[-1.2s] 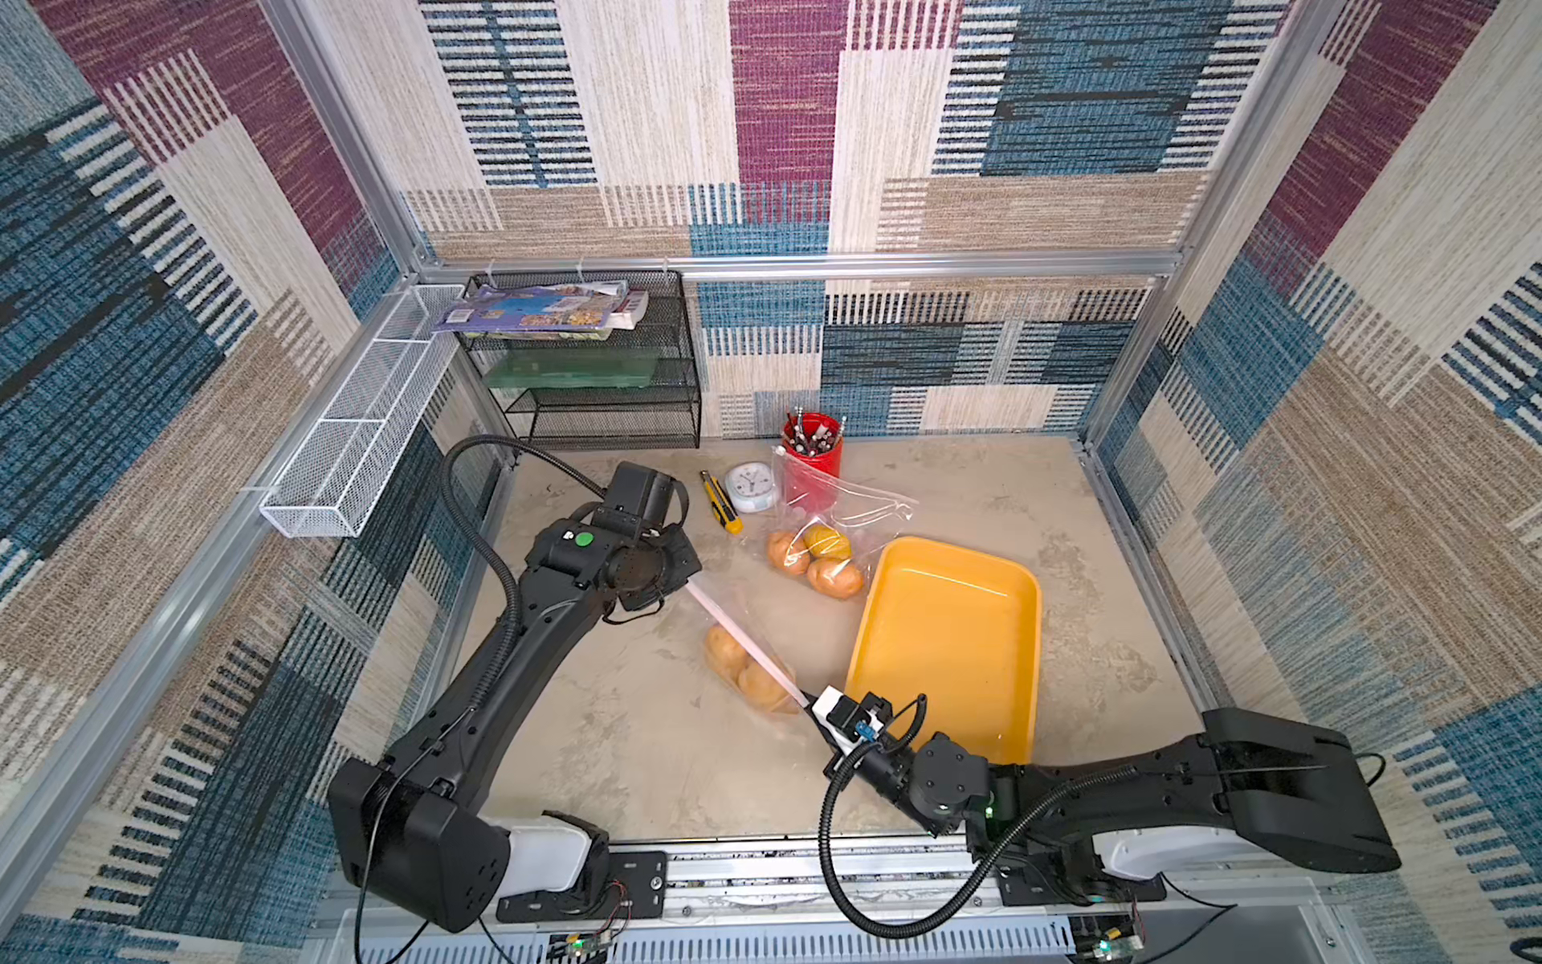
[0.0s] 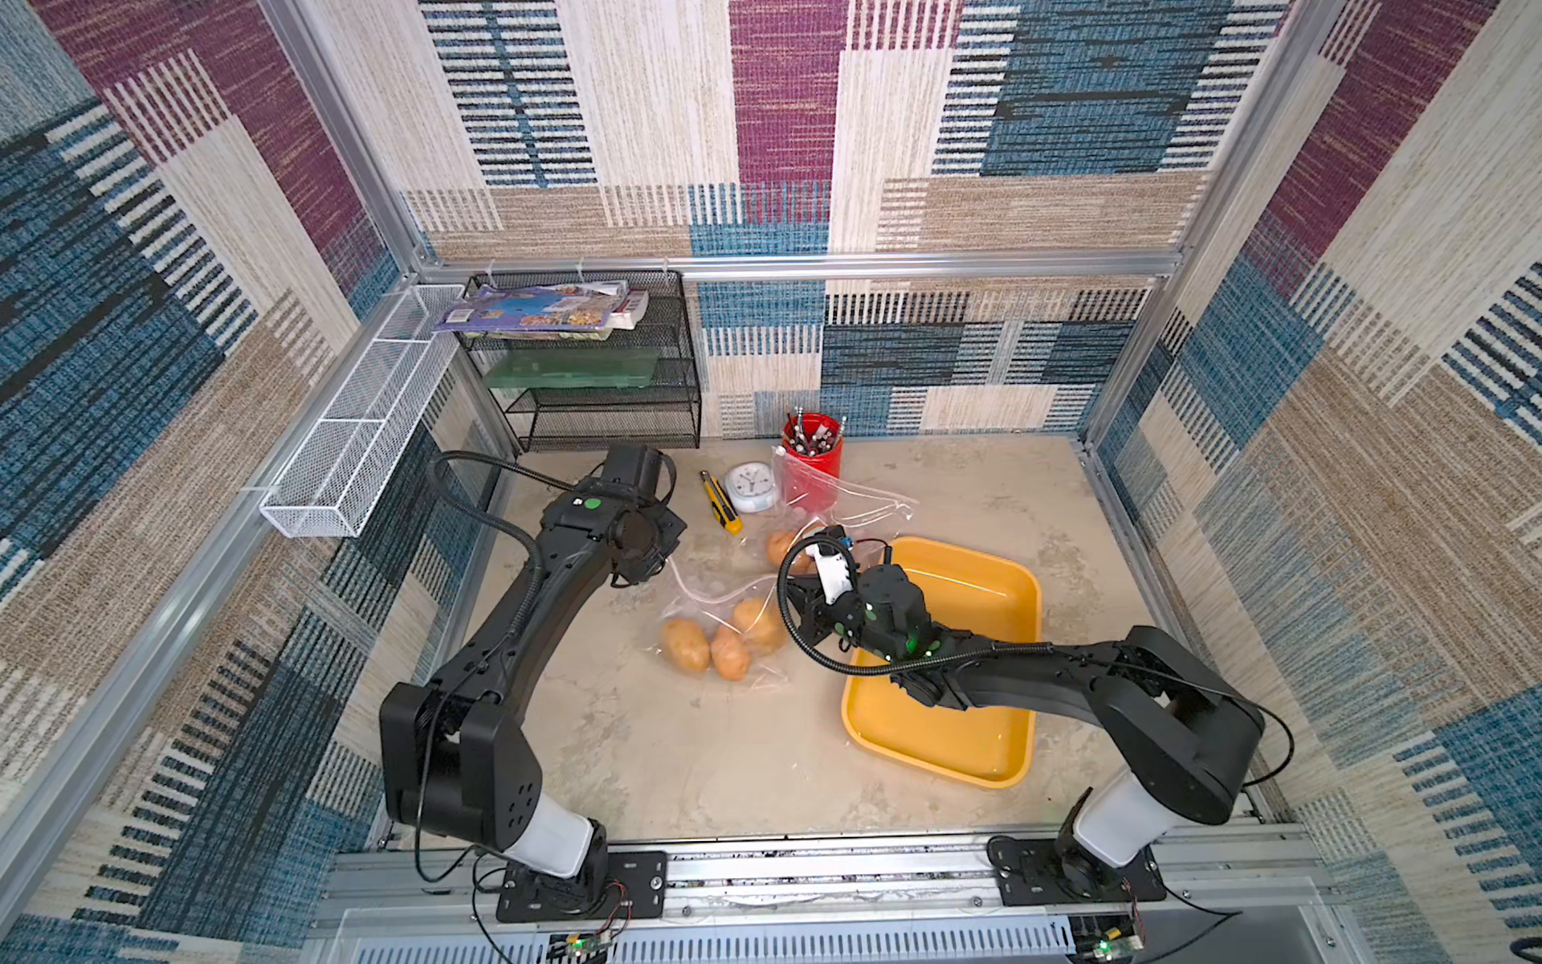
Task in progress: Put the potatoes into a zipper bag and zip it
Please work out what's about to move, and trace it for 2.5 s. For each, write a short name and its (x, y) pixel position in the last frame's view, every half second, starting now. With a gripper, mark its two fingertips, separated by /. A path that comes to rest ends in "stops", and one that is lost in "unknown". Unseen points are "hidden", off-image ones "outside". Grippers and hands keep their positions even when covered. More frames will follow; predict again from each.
robot's left gripper: (660, 550)/(666, 543) (588, 593)/(638, 543) (534, 642)/(595, 610) (561, 601)/(624, 590) (571, 585)/(631, 580) (577, 584)/(636, 580)
robot's right gripper: (778, 583)/(779, 581) (850, 510)/(901, 492) (1070, 552)/(1130, 582) (1034, 560)/(1092, 578) (996, 554)/(1054, 557) (1000, 554)/(1058, 559)

